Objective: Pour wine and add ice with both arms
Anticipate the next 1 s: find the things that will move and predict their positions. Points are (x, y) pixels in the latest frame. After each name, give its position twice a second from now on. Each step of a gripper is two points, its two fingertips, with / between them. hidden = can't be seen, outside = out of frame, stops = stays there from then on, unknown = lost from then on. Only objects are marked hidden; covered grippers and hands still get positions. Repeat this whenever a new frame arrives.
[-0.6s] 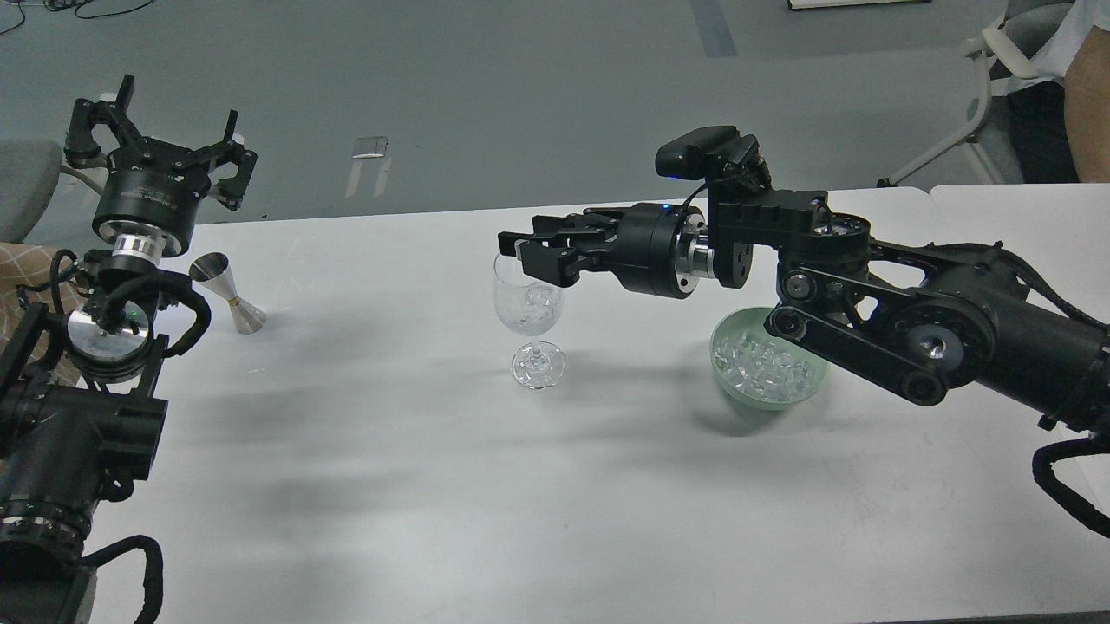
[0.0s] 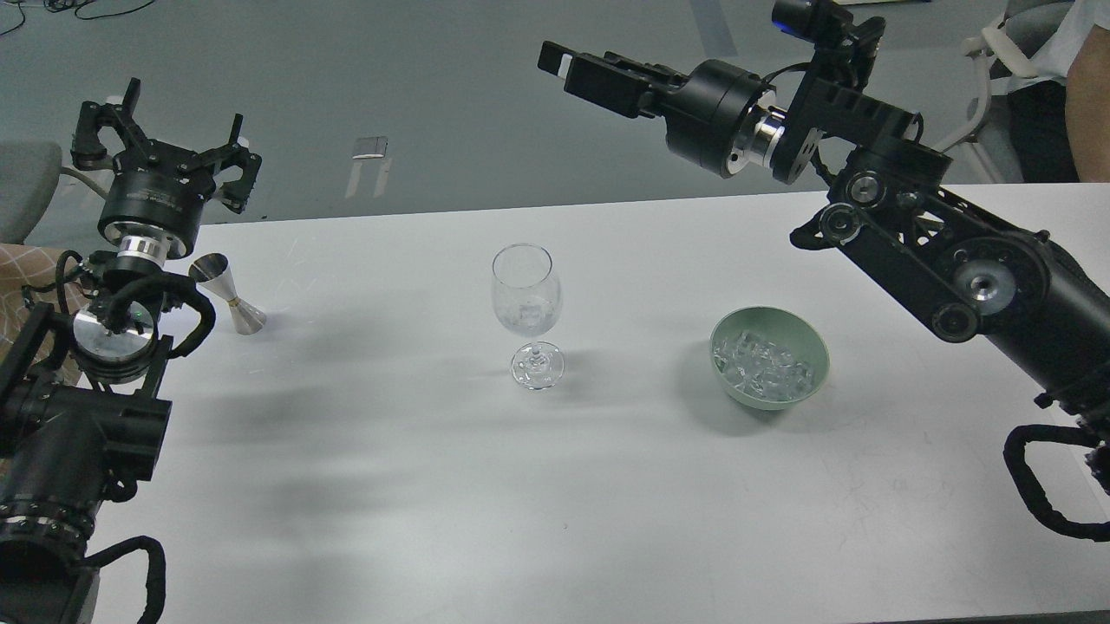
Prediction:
robot's left gripper: (137, 86)/(232, 117) (162, 91)/(251, 128) (172, 85)/(260, 126)
robot's right gripper: (547, 57)/(602, 68) outside outside

